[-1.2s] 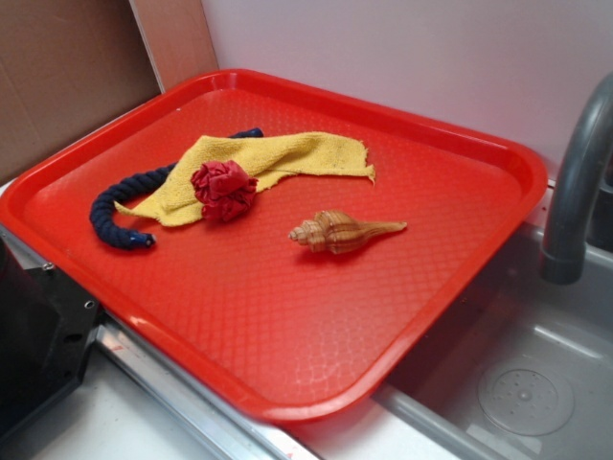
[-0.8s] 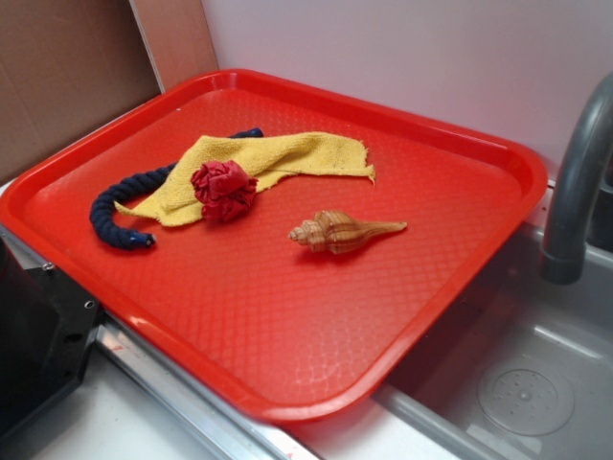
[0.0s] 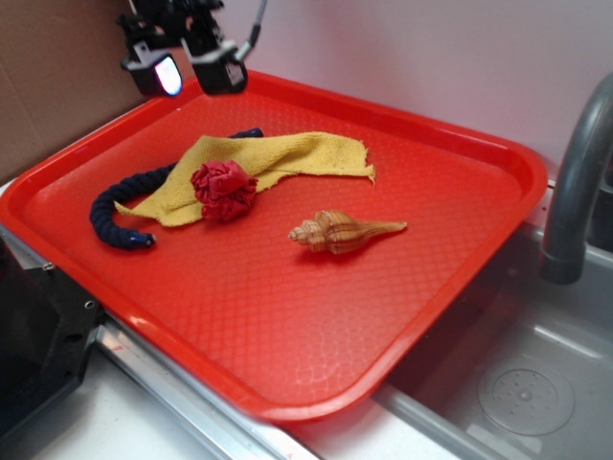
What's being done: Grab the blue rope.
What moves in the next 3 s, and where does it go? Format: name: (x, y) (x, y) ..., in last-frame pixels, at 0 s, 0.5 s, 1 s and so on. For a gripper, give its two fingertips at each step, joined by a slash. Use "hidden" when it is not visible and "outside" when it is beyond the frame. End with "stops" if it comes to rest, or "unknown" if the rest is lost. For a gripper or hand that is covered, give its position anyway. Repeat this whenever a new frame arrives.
dark blue rope: (153, 180) (153, 180) (153, 180) (153, 180) (153, 180) (148, 184) (125, 200)
robot's right gripper: (167, 101)/(219, 97) (202, 154)/(250, 164) (191, 137)/(241, 142) (169, 121)/(223, 121) (194, 148)/(246, 154) (210, 153)/(238, 157) (198, 144)/(218, 146)

